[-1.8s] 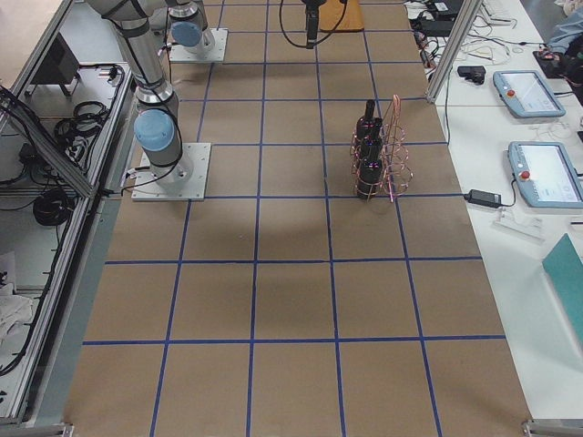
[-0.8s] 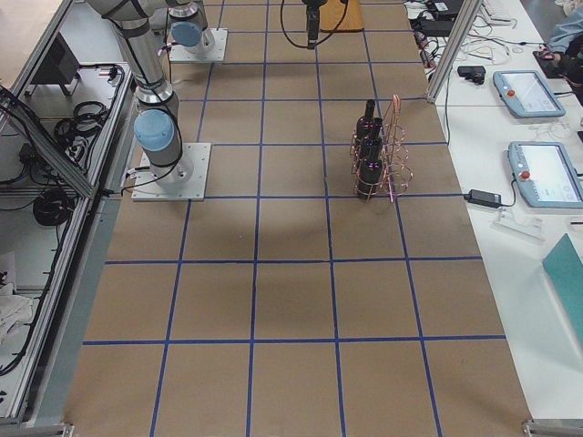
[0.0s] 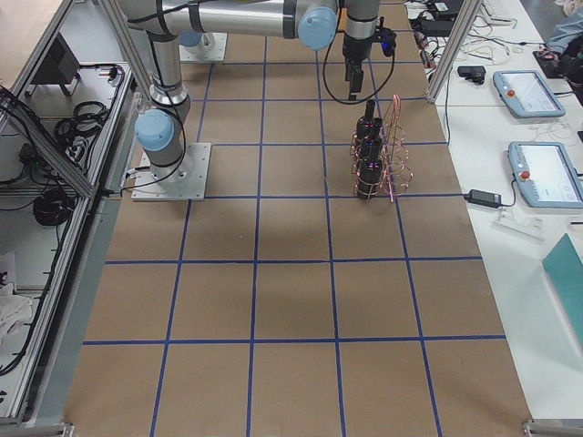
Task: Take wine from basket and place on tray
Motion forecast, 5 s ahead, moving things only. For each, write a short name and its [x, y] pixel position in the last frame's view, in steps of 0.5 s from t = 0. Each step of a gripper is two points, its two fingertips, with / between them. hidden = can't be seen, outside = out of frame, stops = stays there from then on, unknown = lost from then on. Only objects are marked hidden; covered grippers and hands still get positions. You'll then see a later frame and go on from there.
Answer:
dark wine bottle: [371, 151] [371, 151] [371, 151] [371, 151] [371, 151] [370, 147] [367, 136] [355, 118] [330, 108] [316, 96] [304, 83]
robot's right gripper: [348, 81]/[351, 99] [365, 107]/[369, 126] [370, 116]/[374, 134] [376, 120]/[380, 137] [378, 125]/[380, 136] [379, 123]/[380, 130] [376, 105]/[378, 112] [361, 83]/[362, 90] [334, 77]/[335, 83] [306, 70]/[306, 75] [298, 53]/[296, 58]

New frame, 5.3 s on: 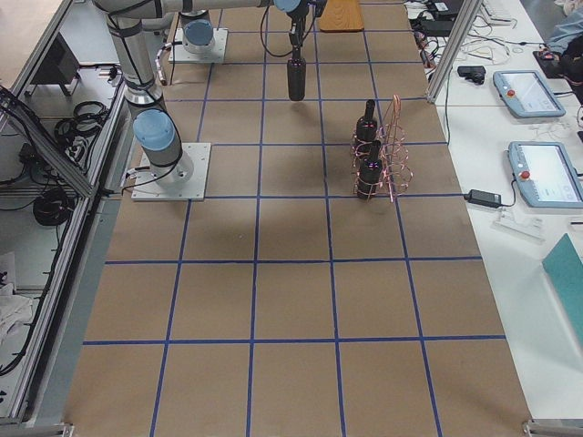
robot's left gripper: outside outside outside outside outside outside outside outside outside outside [308, 3]/[307, 14]
robot's right gripper: [300, 48]/[298, 53] [300, 45]/[298, 50] [297, 46]/[294, 50] [296, 45]/[294, 50] [297, 42]/[295, 47] [297, 42]/[295, 46] [296, 43]/[293, 47] [297, 35]/[291, 46] [306, 33]/[304, 46] [319, 39]/[321, 56] [319, 35]/[320, 53]

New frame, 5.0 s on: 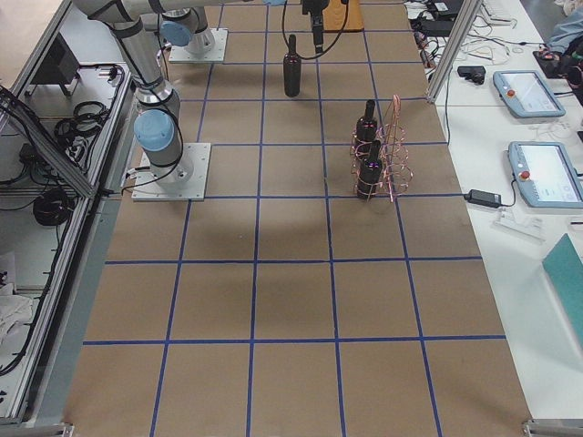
dark wine bottle: [292, 71] [292, 71] [292, 71] [295, 68] [306, 52] [318, 37] [330, 21] [342, 1] stops
robot's left gripper: [307, 4]/[306, 15] [295, 23]/[290, 35] [294, 34]/[289, 46] [294, 43]/[290, 51] [292, 47]/[291, 51] [308, 26]/[307, 30] outside outside stops

